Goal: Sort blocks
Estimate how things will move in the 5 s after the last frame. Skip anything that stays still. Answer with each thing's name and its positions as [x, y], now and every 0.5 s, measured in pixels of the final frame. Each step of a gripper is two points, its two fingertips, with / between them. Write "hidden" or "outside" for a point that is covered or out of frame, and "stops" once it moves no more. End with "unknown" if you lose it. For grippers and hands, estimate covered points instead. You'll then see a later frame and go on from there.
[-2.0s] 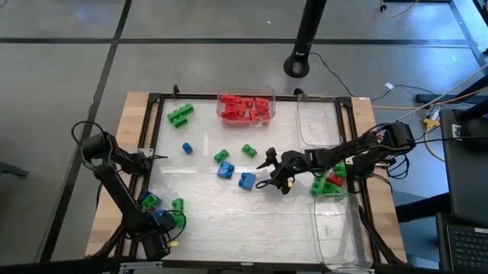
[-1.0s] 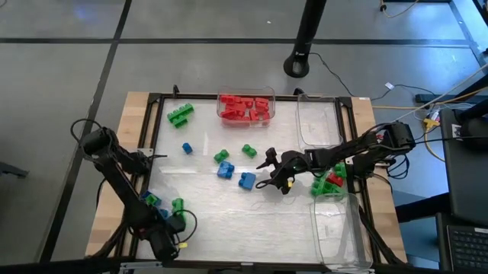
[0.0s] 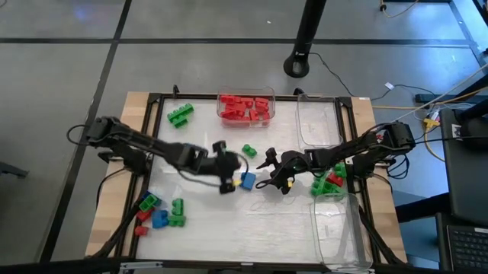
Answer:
red block: hidden [241, 121] [236, 91] hidden hidden hidden hidden hidden hidden hidden [236, 100]
robot's left gripper: [239, 166]/[239, 167] [248, 116]/[249, 117] [239, 91]/[241, 93] [234, 92]/[241, 99] [238, 103]/[243, 111] [246, 110]/[250, 118] [250, 113]/[252, 122] [253, 104]/[255, 113] [252, 95]/[255, 105] [246, 93]/[250, 101] [227, 130]/[230, 141]
robot's right gripper: [262, 182]/[256, 169] [262, 182]/[256, 169] [262, 182]/[256, 169] [262, 181]/[256, 169] [262, 181]/[256, 168] [255, 162]/[255, 148] [252, 125]/[255, 112] [250, 112]/[254, 98] [249, 105]/[252, 91] [252, 105]/[255, 91] [254, 155]/[250, 141]

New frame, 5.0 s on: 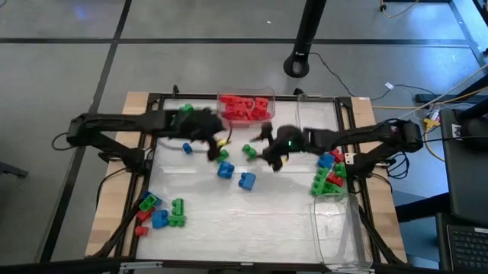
red block: [145, 214] [145, 214] hidden hidden hidden hidden hidden hidden hidden [184, 196] [224, 156]
green block: [149, 202] [149, 202] hidden [149, 202] [149, 201] [150, 199] [150, 197] [151, 198] hidden hidden [157, 207]
blue block: [151, 199] [151, 199] hidden [151, 199] [151, 198] [152, 195] [156, 191] [159, 189] [161, 189] hidden [162, 190]
robot's left gripper: [227, 130]/[230, 141] [200, 179]/[203, 190] [172, 218]/[178, 228] [150, 226]/[157, 235] [146, 216]/[153, 226] [141, 209]/[147, 219] [142, 208]/[146, 215] [142, 211]/[143, 212] [147, 217]/[147, 218] [182, 195]/[182, 195] [223, 154]/[223, 154]
robot's right gripper: [254, 155]/[250, 141] [259, 193]/[251, 181] stops

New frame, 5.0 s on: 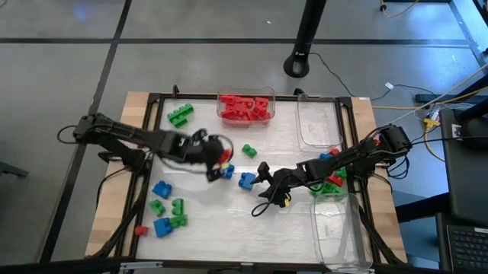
red block: [224, 156] [239, 116] [244, 103] stops
robot's left gripper: [223, 154]/[223, 154] [238, 112]/[238, 112] [238, 98]/[239, 98] [234, 96]/[239, 102] [233, 133]/[235, 142] [205, 181]/[206, 190] [179, 216]/[178, 226] [156, 228]/[156, 238] [146, 230]/[144, 240] [143, 225]/[142, 235] [144, 225]/[142, 235]

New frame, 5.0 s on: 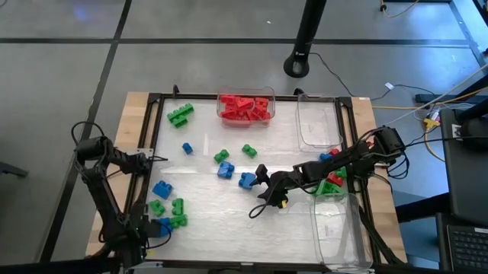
small red block: hidden hidden hidden [198, 198] [211, 165] [231, 115] [230, 94] [230, 95] stops
robot's left gripper: [144, 225]/[142, 235] [145, 227]/[144, 234] [152, 230]/[151, 238] [189, 206]/[190, 213] [229, 160]/[230, 167] [237, 111]/[241, 117] [231, 90]/[236, 95] [229, 86]/[238, 94] [223, 103]/[229, 115] [211, 150]/[212, 164] [217, 142]/[219, 154]
robot's right gripper: [257, 197]/[249, 186] [257, 197]/[249, 186] [257, 197]/[249, 186] [257, 197]/[249, 186] [257, 197]/[249, 186] [257, 197]/[250, 186] [257, 197]/[249, 186] [257, 197]/[249, 186] [257, 197]/[249, 186] [257, 197]/[249, 186] [250, 176]/[245, 163]

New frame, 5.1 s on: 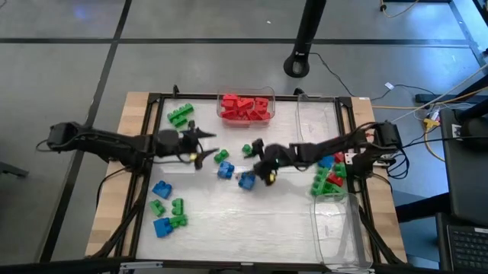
long green block: [319, 181] [319, 181] [319, 181] [319, 181] [319, 181] [319, 181] [319, 181] [314, 183] [308, 185] stops
robot's left gripper: [217, 136]/[219, 149] [210, 106]/[216, 117] [206, 104]/[212, 116] [201, 96]/[208, 108] [197, 93]/[205, 106] stops
robot's right gripper: [248, 171]/[243, 158] [244, 149]/[241, 135] [251, 159]/[250, 145] [280, 164]/[279, 149] [309, 174]/[314, 160] [323, 175]/[330, 162] [322, 174]/[331, 163] [320, 182]/[325, 170] [306, 182]/[311, 169] [303, 175]/[307, 162] [324, 176]/[332, 164]

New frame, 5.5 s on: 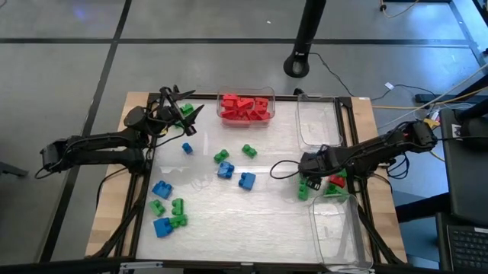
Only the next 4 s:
clear plastic container: [319, 122] [319, 122] [319, 122] [315, 121] [312, 120] stops
robot's right gripper: [312, 176]/[317, 163] [321, 171]/[327, 158] [327, 161]/[336, 151] [328, 158]/[339, 149] [328, 156]/[339, 147] [329, 156]/[339, 147] [329, 156]/[339, 147] [331, 154]/[341, 143] [328, 157]/[338, 147]

